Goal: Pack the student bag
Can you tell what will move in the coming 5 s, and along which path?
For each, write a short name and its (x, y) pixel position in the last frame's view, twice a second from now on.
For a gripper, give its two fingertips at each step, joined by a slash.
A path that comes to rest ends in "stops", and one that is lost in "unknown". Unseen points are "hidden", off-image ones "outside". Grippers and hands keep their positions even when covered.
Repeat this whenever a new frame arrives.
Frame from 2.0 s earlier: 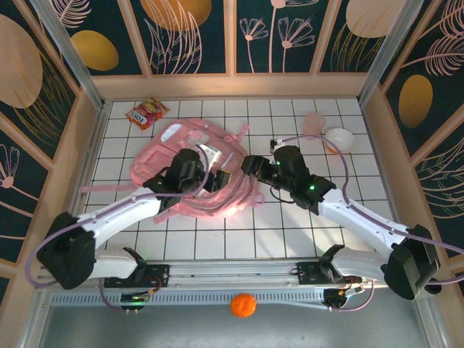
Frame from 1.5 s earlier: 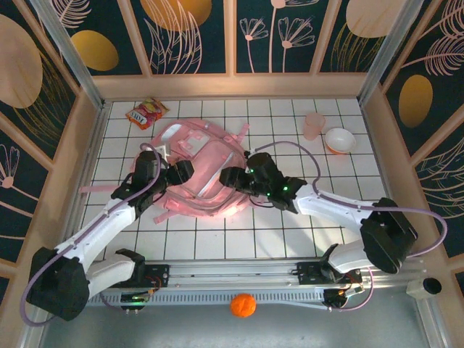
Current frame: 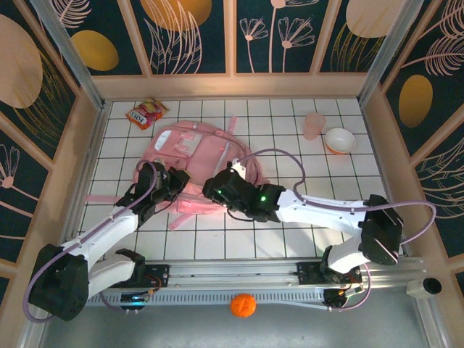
pink backpack: (197, 167) (197, 167) (197, 167) (196, 167) (195, 168) (194, 168) (193, 168) (193, 168) (197, 168) (203, 168) (208, 168)
robot's left gripper: (187, 176)/(187, 176) (187, 176)/(187, 176) (188, 175)/(188, 175) (188, 174)/(188, 174) (187, 174)/(187, 174) (186, 173)/(186, 173) (187, 173)/(187, 173) (187, 173)/(187, 173) (191, 174)/(192, 174) (189, 169)/(190, 169) (188, 158)/(198, 155)
robot's right gripper: (208, 186)/(218, 190) (200, 192)/(208, 195) (202, 191)/(208, 194) (201, 187)/(205, 189) (206, 187)/(206, 188) (215, 187)/(215, 187) (220, 188)/(222, 188) (220, 189)/(221, 189) (230, 188)/(230, 188) (216, 203)/(216, 203) (214, 204)/(214, 204)

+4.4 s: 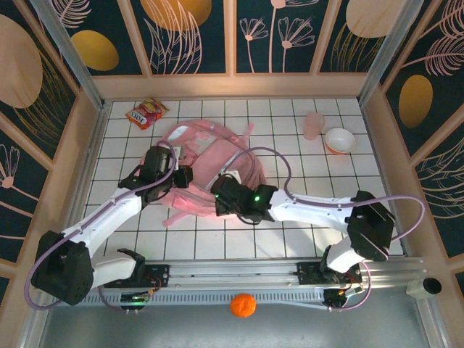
pink backpack: (202, 168) (207, 168) (212, 168) stops
robot's left gripper: (189, 172)/(190, 172) (190, 156)/(199, 154) (184, 176)/(191, 169) (194, 190)/(200, 183) (201, 187)/(201, 187) (193, 182)/(193, 182) (176, 170)/(176, 170) (169, 171)/(179, 166) (180, 190)/(187, 182) (186, 186)/(187, 185) (179, 178)/(179, 178)
robot's right gripper: (222, 200)/(222, 200) (212, 203)/(212, 203) (213, 204)/(213, 204) (211, 203)/(211, 203) (213, 202)/(213, 202) (229, 195)/(229, 195) (216, 201)/(216, 201) (210, 202)/(210, 202) (210, 201)/(210, 201) (211, 200)/(211, 200) (231, 192)/(231, 192)

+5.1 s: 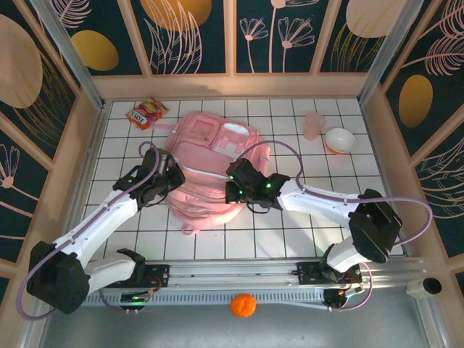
pink backpack: (215, 167) (215, 167) (215, 167) (216, 167) (216, 166) (216, 166) (216, 166) (216, 167) (217, 171) (222, 179) (227, 186)
robot's left gripper: (179, 176)/(179, 176) (168, 158)/(175, 155) (176, 187)/(182, 178) (192, 191)/(195, 186) (194, 186)/(194, 186) (190, 188)/(198, 179) (159, 137)/(183, 135) (160, 120)/(184, 120) (169, 139)/(185, 135) (177, 171)/(192, 164) (130, 144)/(156, 138)
robot's right gripper: (230, 192)/(230, 192) (210, 200)/(210, 200) (208, 199)/(208, 199) (207, 198)/(207, 198) (220, 191)/(220, 191) (222, 187)/(229, 186) (241, 173)/(251, 174) (252, 190)/(260, 196) (254, 194)/(262, 202) (267, 166)/(274, 174) (307, 137)/(326, 149)

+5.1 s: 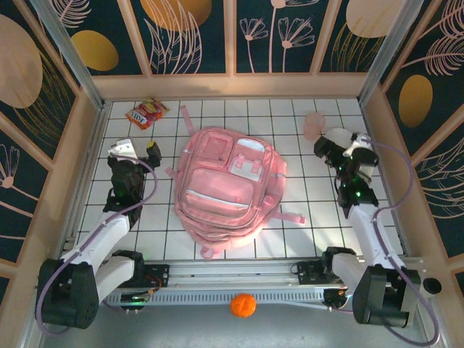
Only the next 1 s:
robot's left gripper: (122, 149)/(149, 143) (126, 171)/(153, 167) (117, 160)/(143, 154)
robot's right gripper: (321, 139)/(343, 149) (309, 171)/(333, 172) (309, 157)/(333, 159)

